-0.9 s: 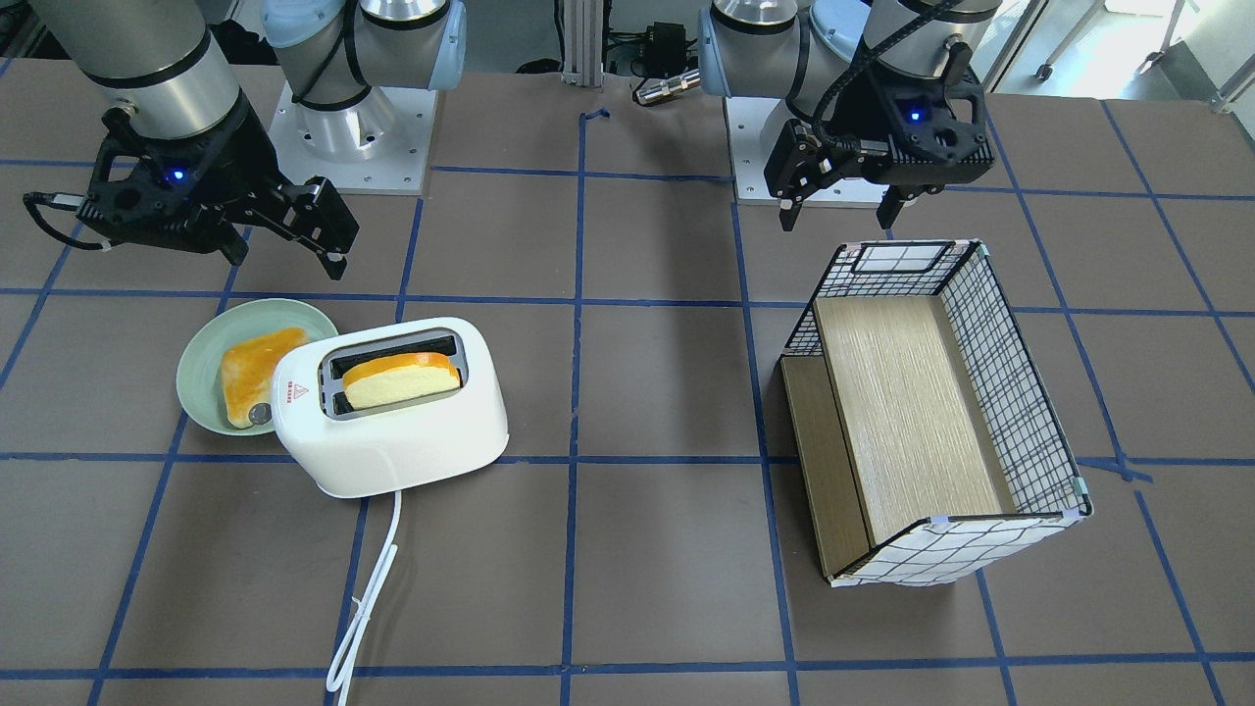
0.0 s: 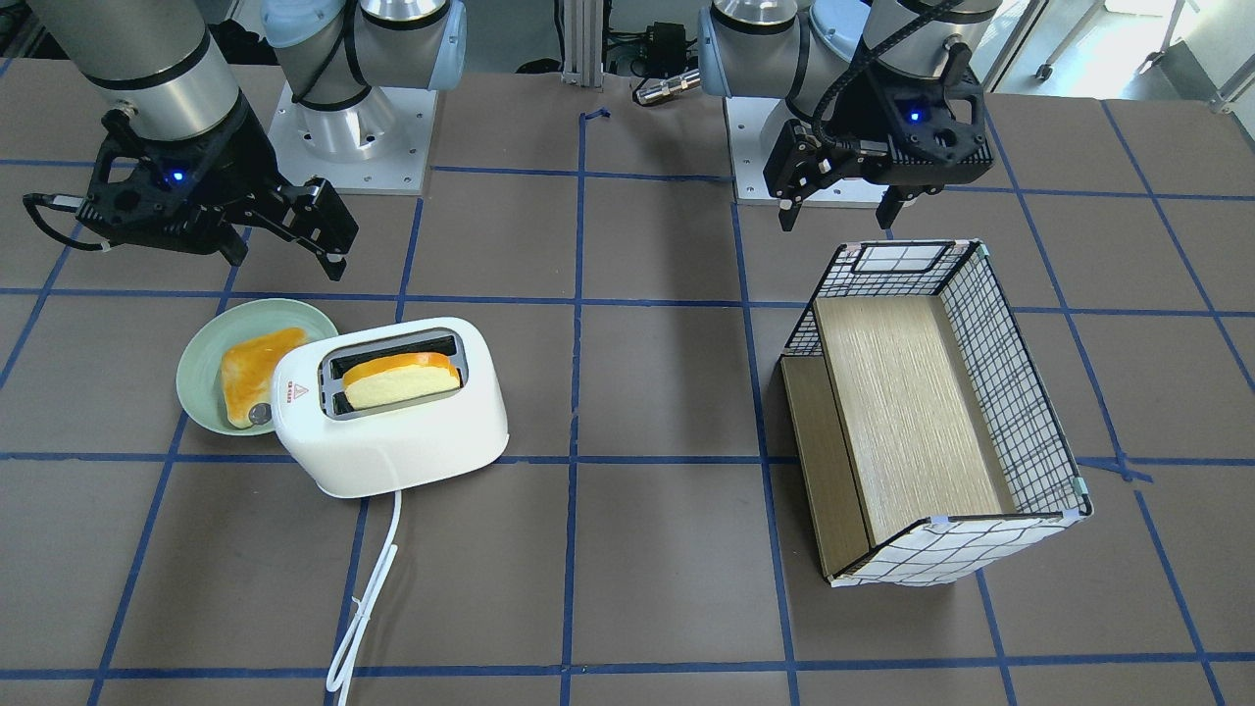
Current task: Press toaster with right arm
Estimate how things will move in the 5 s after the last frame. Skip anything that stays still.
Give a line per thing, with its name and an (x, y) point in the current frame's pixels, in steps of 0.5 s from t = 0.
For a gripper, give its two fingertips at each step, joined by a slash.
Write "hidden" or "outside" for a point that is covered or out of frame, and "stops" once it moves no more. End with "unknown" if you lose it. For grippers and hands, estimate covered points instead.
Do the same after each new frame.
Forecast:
robot's right gripper: (336, 273)/(246, 260) (334, 275)/(243, 261) (309, 292)/(246, 282) (231, 310)/(230, 310) (194, 351)/(193, 351) (226, 389)/(226, 389) (243, 409)/(243, 409) (256, 415)/(255, 415) (261, 413)/(261, 413) (270, 419)/(270, 419) (273, 427)/(273, 427)

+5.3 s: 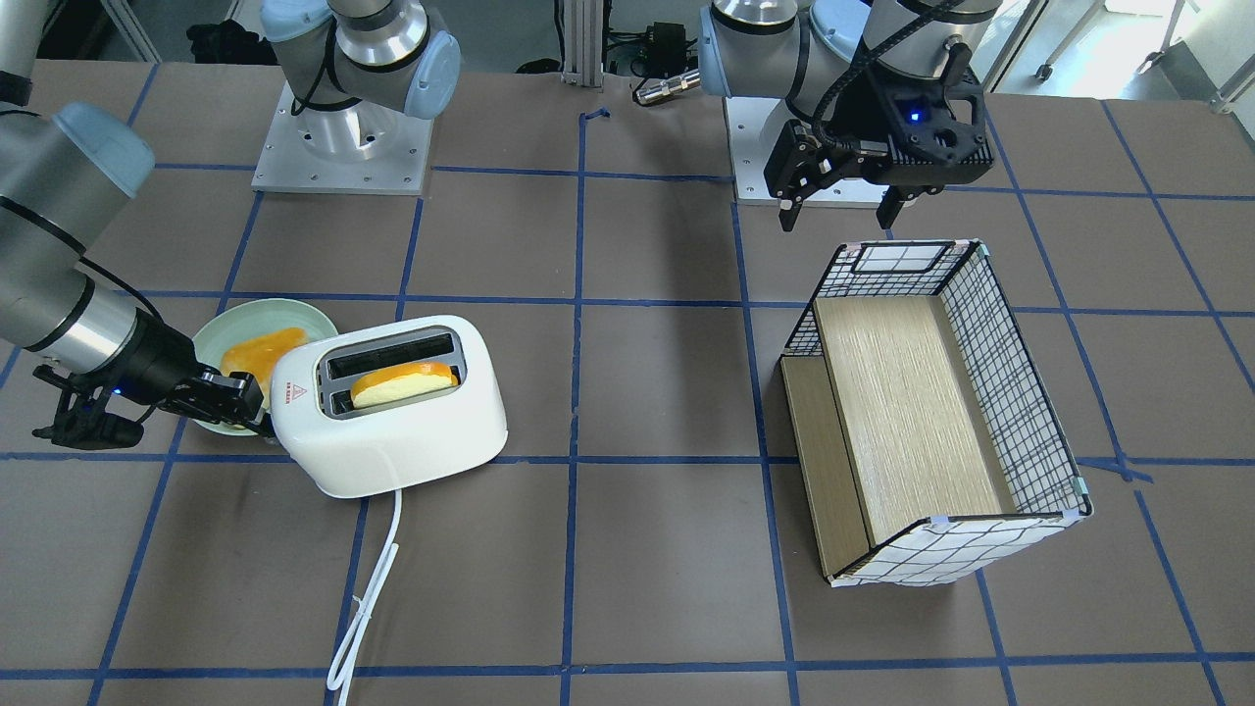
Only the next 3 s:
robot's right gripper: (274, 429)/(274, 429) (261, 421)/(260, 421) (246, 392)/(227, 391) (203, 343)/(135, 333) (214, 292)/(128, 277) (316, 270)/(225, 257) (336, 250)/(246, 238)

